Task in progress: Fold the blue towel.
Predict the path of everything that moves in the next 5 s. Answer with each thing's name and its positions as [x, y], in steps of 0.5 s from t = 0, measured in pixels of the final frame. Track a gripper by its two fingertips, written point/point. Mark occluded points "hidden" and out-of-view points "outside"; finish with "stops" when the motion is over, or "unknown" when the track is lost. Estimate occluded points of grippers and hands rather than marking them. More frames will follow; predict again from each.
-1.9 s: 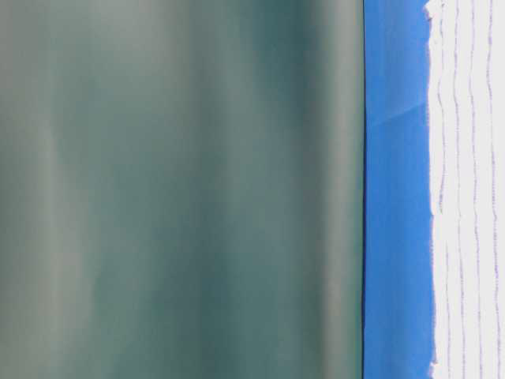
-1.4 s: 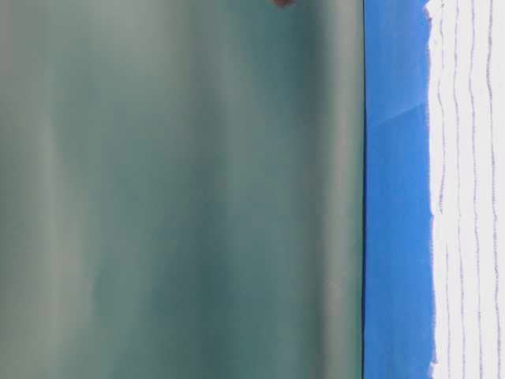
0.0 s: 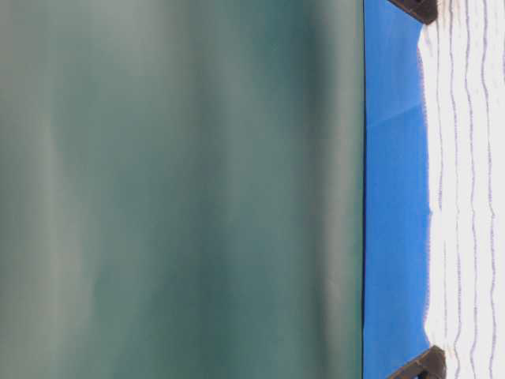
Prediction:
white towel with blue stripes: [466, 187] [445, 189] [424, 191] [449, 198] [475, 205] [501, 151] [501, 150] [501, 150] [501, 152] [490, 156] [461, 167]
left gripper: [443, 351]/[436, 346] [400, 373]/[393, 369] [352, 377]/[349, 377] outside outside outside outside outside outside outside outside
right gripper: [436, 18]/[428, 24] [403, 20]/[396, 26] [364, 16]/[355, 22] outside outside outside outside outside outside outside outside

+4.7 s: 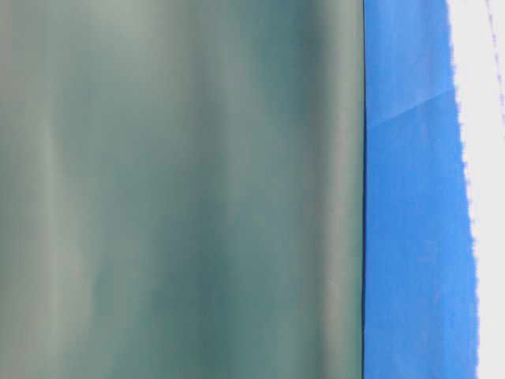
white towel with blue stripes: [484, 158] [446, 173] [407, 188] [419, 143] [431, 98] [439, 85] [440, 120] [442, 155] [448, 176] [451, 183] [451, 183]
left gripper: outside outside [370, 283]/[357, 276] [390, 175]/[378, 170] [410, 66]/[398, 64] [435, 19]/[425, 18] [467, 68]/[461, 64] [499, 117]/[498, 109] [503, 247]/[503, 237] [434, 338]/[427, 327] [314, 324]/[303, 315]
right gripper: outside outside [286, 51]/[278, 57] [293, 72]/[285, 77] [300, 94]/[293, 98] [311, 119]/[305, 124] [331, 151]/[324, 156] [350, 182]/[343, 189] [358, 197]/[351, 203] [332, 190]/[324, 196] [291, 144]/[283, 151]

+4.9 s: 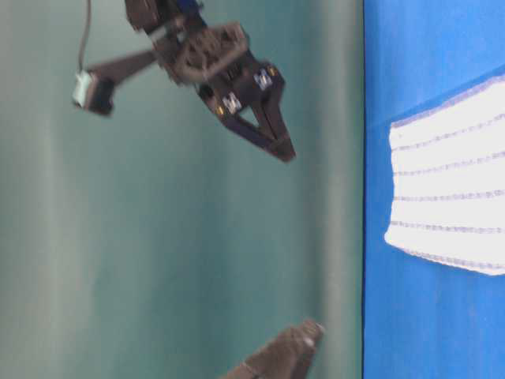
white towel with blue stripes: [451, 183] [451, 183] [451, 183] [451, 183] [451, 182] [451, 180] [450, 179] [436, 178] [417, 177] [412, 171] [424, 163]
left gripper: [322, 330]/[311, 321] [283, 302]/[272, 295] [289, 271]/[280, 264] [335, 241]/[327, 235] [366, 231]/[358, 226] [389, 227]/[382, 222] [392, 217]/[385, 212] [356, 210]/[349, 205] [321, 212]/[314, 207] [327, 220]/[318, 214] [372, 232]/[360, 224]
right gripper: [294, 156]/[286, 162] [277, 103]/[268, 109] [285, 107]/[277, 113] [354, 132]/[347, 139] [385, 142]/[378, 148] [400, 147]/[394, 153] [406, 148]/[400, 155] [374, 149]/[367, 155] [338, 145]/[331, 151] [341, 118]/[332, 125] [379, 88]/[368, 96]

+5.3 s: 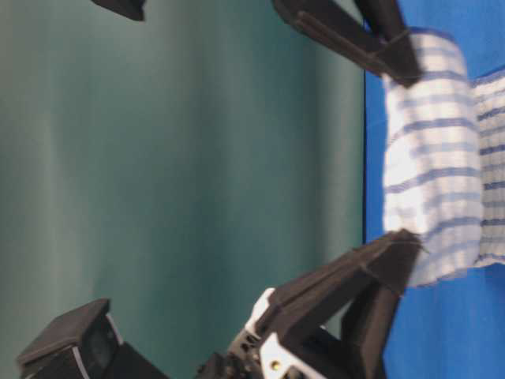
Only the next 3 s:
white towel with blue stripes: [442, 159] [472, 162] [482, 170] stops
left gripper: [420, 241]/[406, 231] [485, 242]/[471, 232] [503, 257]/[503, 245] [450, 296]/[405, 251] outside outside outside
right gripper: [420, 77]/[408, 86] [461, 77]/[450, 86] [503, 75]/[492, 87] [425, 63]/[386, 88] [281, 18]/[264, 27] outside outside

